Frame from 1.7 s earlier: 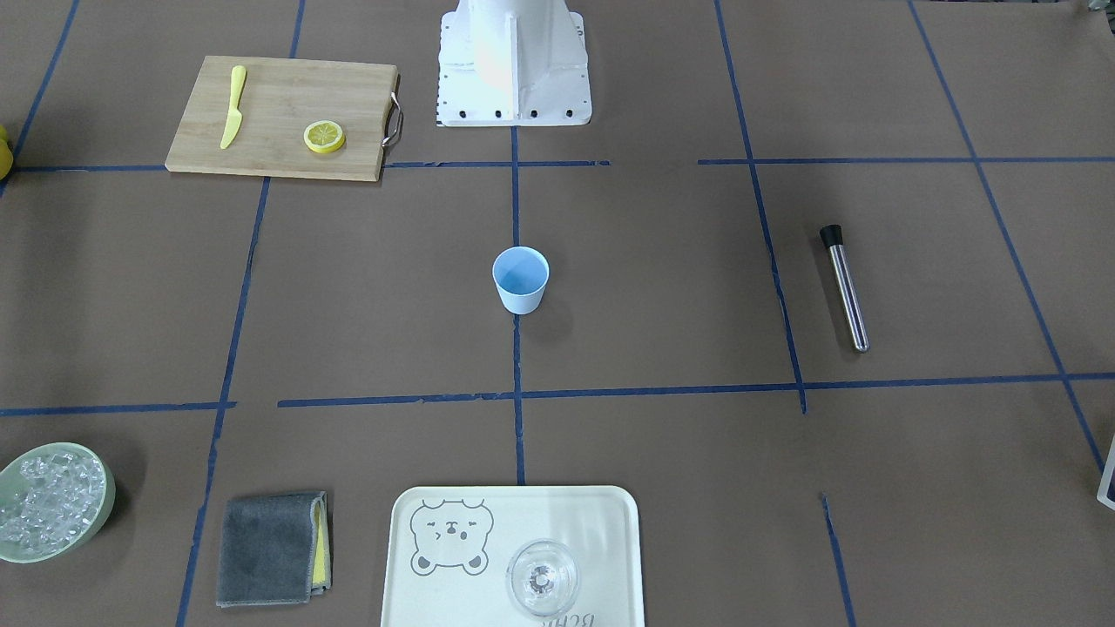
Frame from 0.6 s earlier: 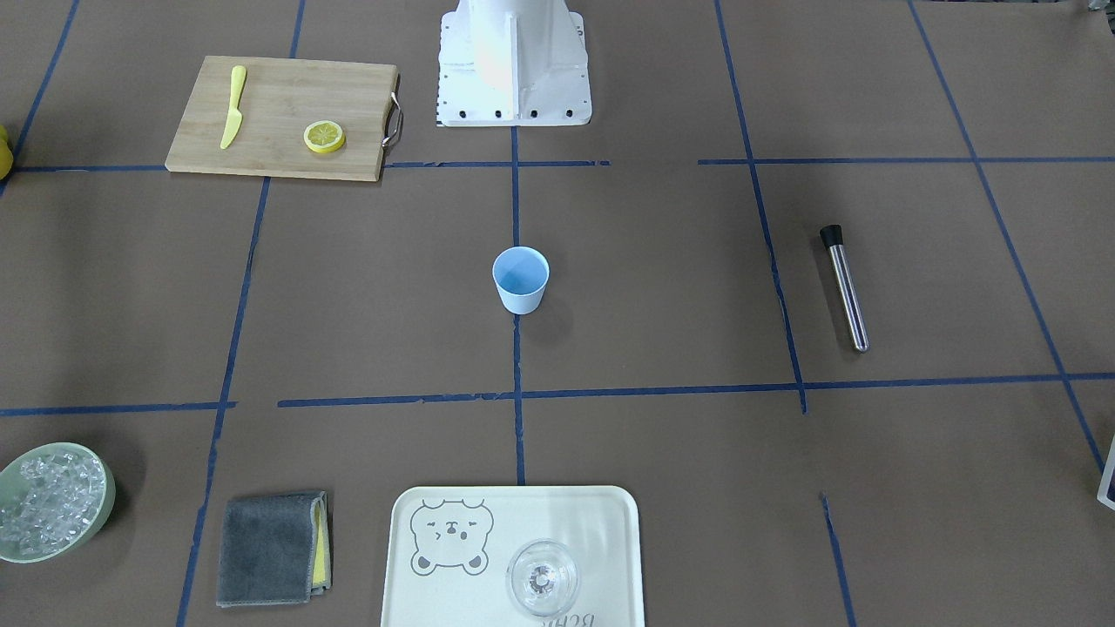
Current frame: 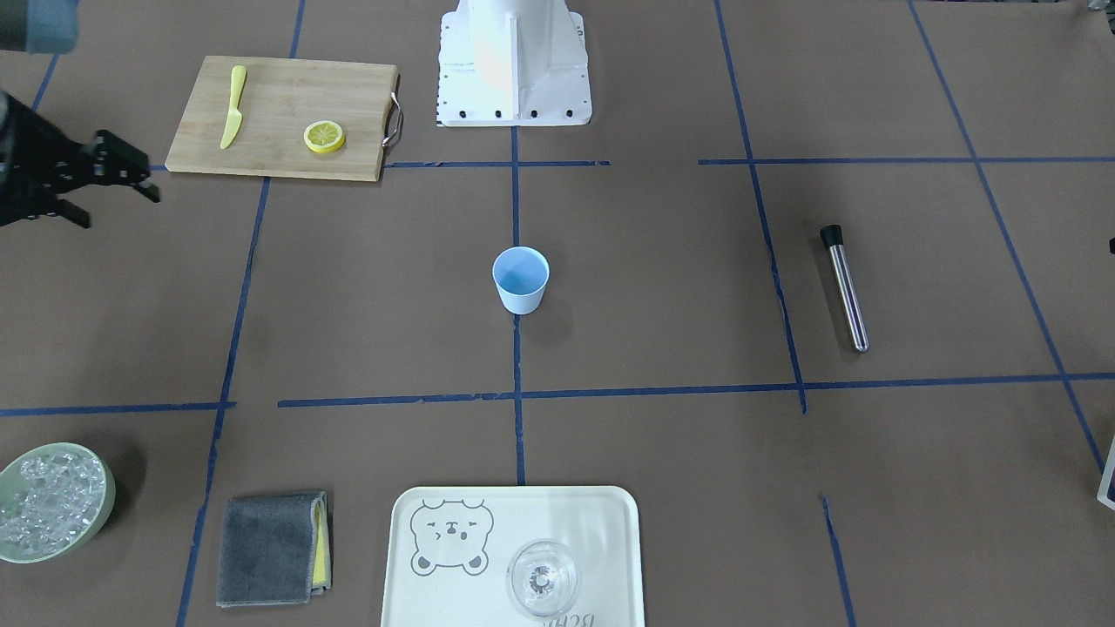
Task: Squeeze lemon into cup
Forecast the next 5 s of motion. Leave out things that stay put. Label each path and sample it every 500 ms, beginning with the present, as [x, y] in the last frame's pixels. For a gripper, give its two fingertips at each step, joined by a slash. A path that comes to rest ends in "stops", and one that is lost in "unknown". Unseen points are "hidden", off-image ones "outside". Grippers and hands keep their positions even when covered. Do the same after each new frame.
lemon slice: [324, 134] [324, 134] [324, 134] [324, 134] [324, 134] [323, 134] [321, 133] [319, 131] [316, 128] [312, 124] [376, 159]
robot's right gripper: [176, 194]/[113, 217] [305, 136]/[247, 155] [329, 114]/[274, 125] [349, 119]/[295, 126] [350, 128]/[297, 134] [346, 134]/[298, 139] [342, 138]/[304, 142] [340, 139]/[307, 142] [330, 138]/[317, 140] [334, 140]/[320, 142] [392, 164]/[377, 167]

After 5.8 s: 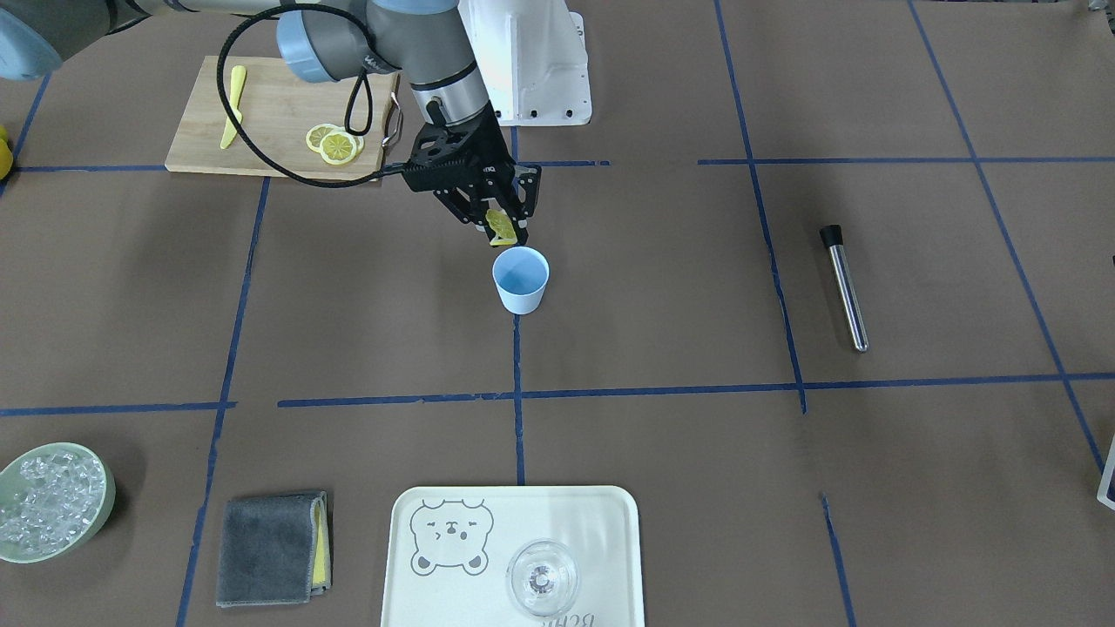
lemon slice: [500, 226] [505, 248] [510, 269] [515, 286] stops
steel muddler with black tip: [845, 287] [845, 287] [845, 287] [845, 287] [845, 287] [845, 287] [845, 287] [844, 287] [841, 285] [838, 284] [768, 273]
robot's left gripper: outside outside outside outside/[1113, 265] [1060, 297]/[1001, 285] [934, 312]/[880, 309] [879, 318]/[827, 316] [876, 317]/[832, 317] [870, 319]/[837, 319] [852, 319]/[835, 319] [777, 309]/[758, 305]
robot's right gripper: [520, 241]/[497, 244] [535, 261]/[509, 263] [544, 262]/[504, 264] [550, 259]/[497, 261] [468, 248]/[410, 249] [300, 250]/[238, 249] [243, 251]/[180, 251] [241, 250]/[178, 250] [244, 246]/[181, 247] stops

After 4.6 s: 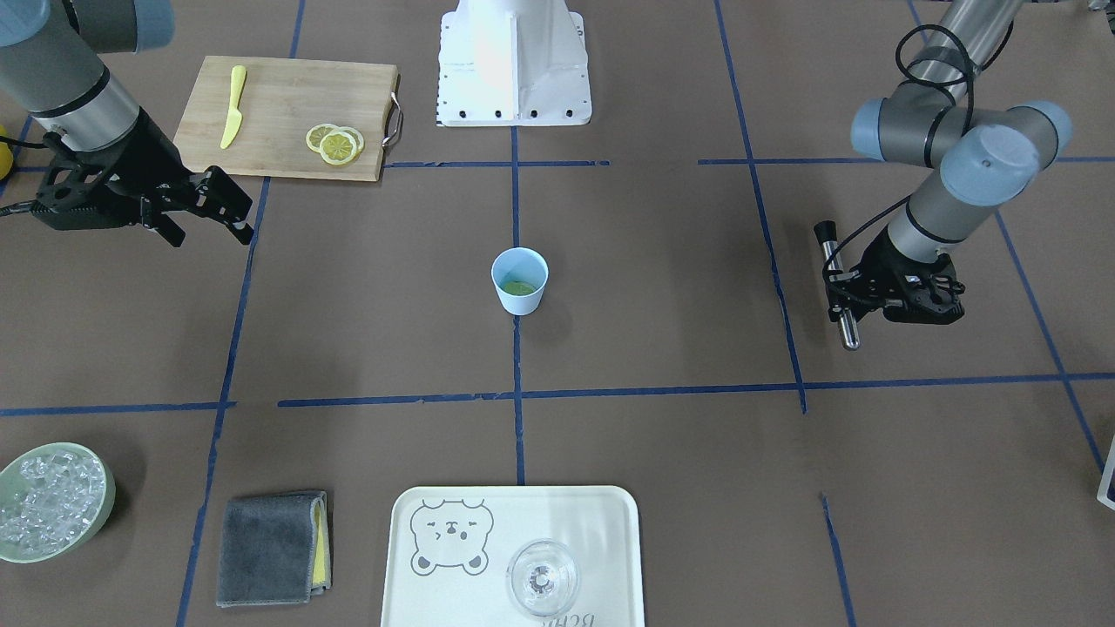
steel muddler with black tip: [838, 284] [756, 271] [645, 256] [571, 249] [553, 254] [535, 258] [525, 264] [523, 270] [521, 277] [514, 259] [509, 241]
robot's left gripper: [848, 318]/[831, 317] [754, 306]/[735, 302] [623, 286]/[602, 278] [562, 264]/[540, 255] [536, 262]/[513, 252] [548, 271]/[526, 263] [537, 276]/[515, 269] [532, 287]/[510, 281] [531, 289]/[510, 283] [522, 280]/[501, 273] [521, 249]/[497, 239]
robot's right gripper: [248, 240]/[185, 242] [250, 239]/[186, 242] [247, 241]/[183, 243] [241, 243]/[178, 244] [236, 245]/[172, 246] [197, 249]/[132, 251] [164, 251]/[96, 254] stops

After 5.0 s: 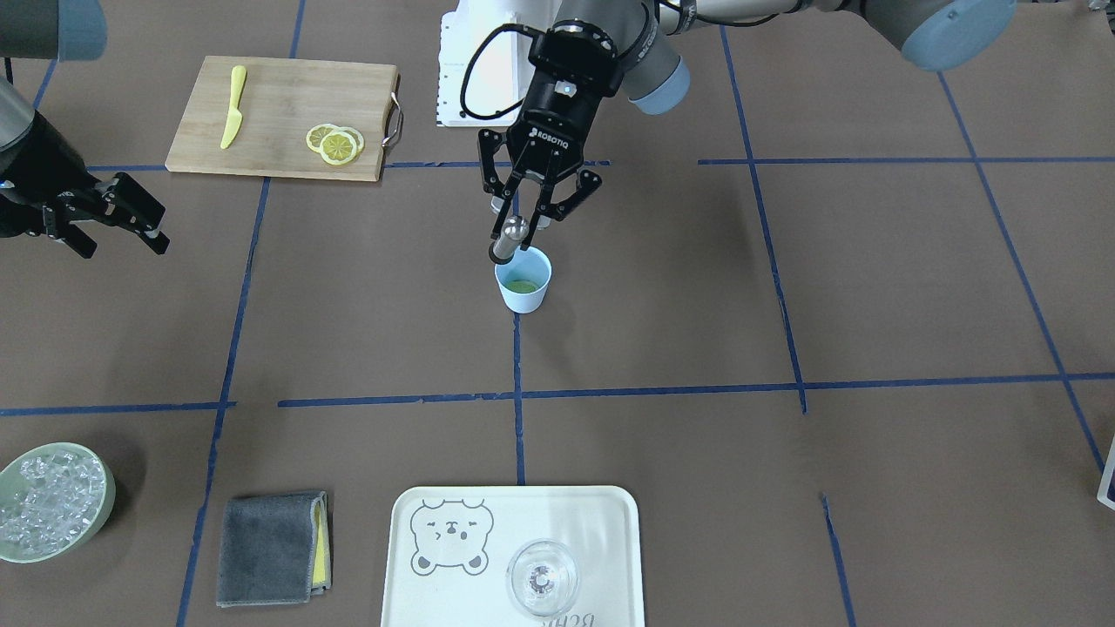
steel muddler with black tip: [507, 240] [604, 248] [700, 255] [797, 263] [844, 275] [889, 287] [896, 287] [903, 287] stops
robot's left gripper: [521, 250]/[497, 241] [528, 259]/[505, 245] [674, 303]/[654, 292] [820, 299]/[801, 293] [866, 312]/[849, 308] [897, 321]/[880, 320] [917, 321]/[899, 321] [919, 320]/[902, 320] [924, 319]/[897, 319] [947, 319]/[895, 320] [1073, 321]/[1000, 317]
robot's right gripper: [164, 249]/[96, 253] [160, 250]/[92, 254] [160, 251]/[92, 254] [159, 252]/[91, 255] [158, 255]/[90, 256] [158, 253]/[91, 255] [158, 252]/[91, 254] [160, 249]/[92, 252] [160, 249]/[92, 252] [160, 249]/[92, 252] [87, 268]/[17, 272]

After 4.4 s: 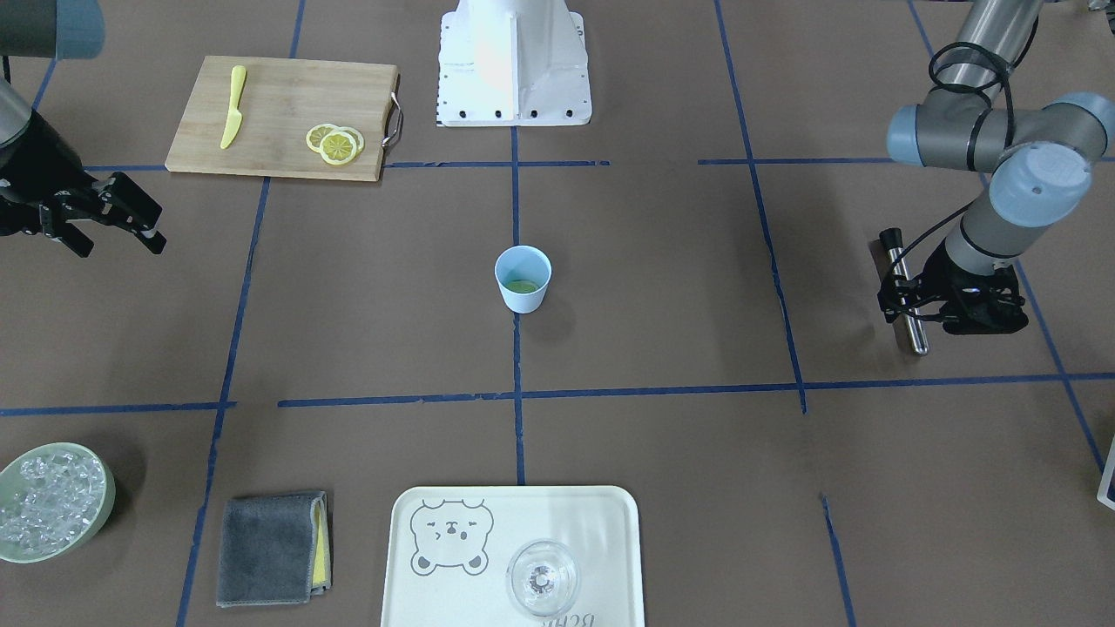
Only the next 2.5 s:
robot's left gripper: [943, 318]/[891, 319] [1049, 324]/[979, 322] outside outside outside outside
robot's right gripper: [160, 249]/[92, 252] [106, 262]/[37, 266] outside outside outside outside

